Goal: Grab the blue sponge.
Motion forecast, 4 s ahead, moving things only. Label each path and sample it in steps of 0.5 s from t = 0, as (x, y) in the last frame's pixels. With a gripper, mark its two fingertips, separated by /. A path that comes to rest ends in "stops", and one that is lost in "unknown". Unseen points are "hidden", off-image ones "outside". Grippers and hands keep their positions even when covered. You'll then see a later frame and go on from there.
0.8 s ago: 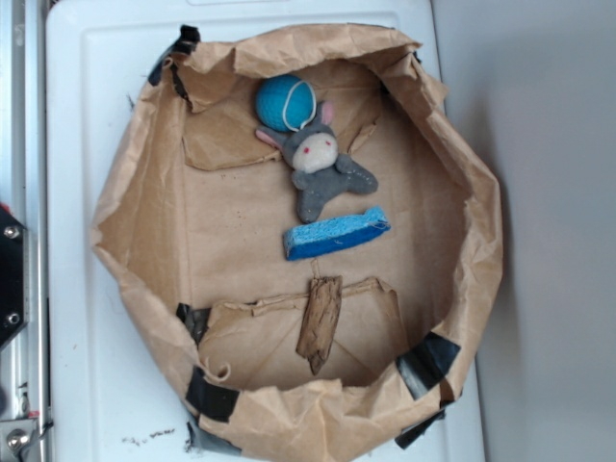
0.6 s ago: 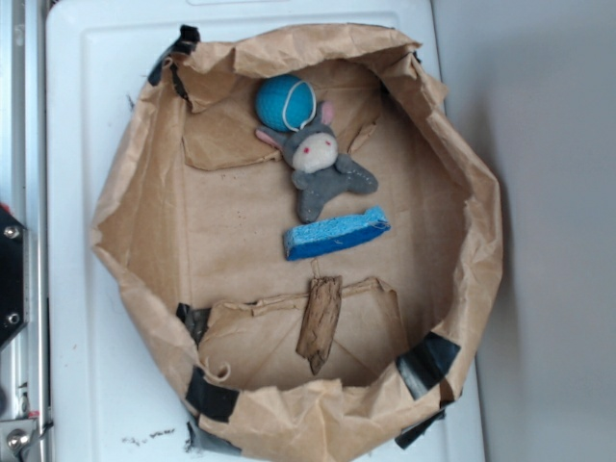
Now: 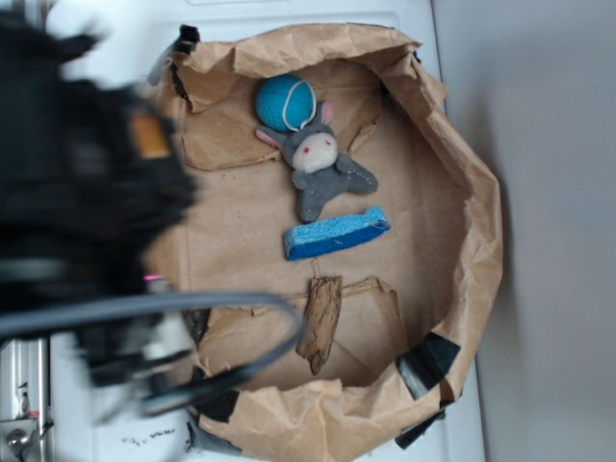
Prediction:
blue sponge: (335, 235) (335, 235) hidden hidden (335, 235) (335, 235) hidden hidden (288, 234)
black robot gripper: (135, 193)/(135, 294) (285, 168)/(291, 264) (279, 182)/(287, 275) (290, 185)/(297, 276) (324, 173)/(330, 262) (352, 183)/(359, 268) (351, 212)/(356, 279) (326, 213)/(332, 268) (302, 213)/(308, 257)

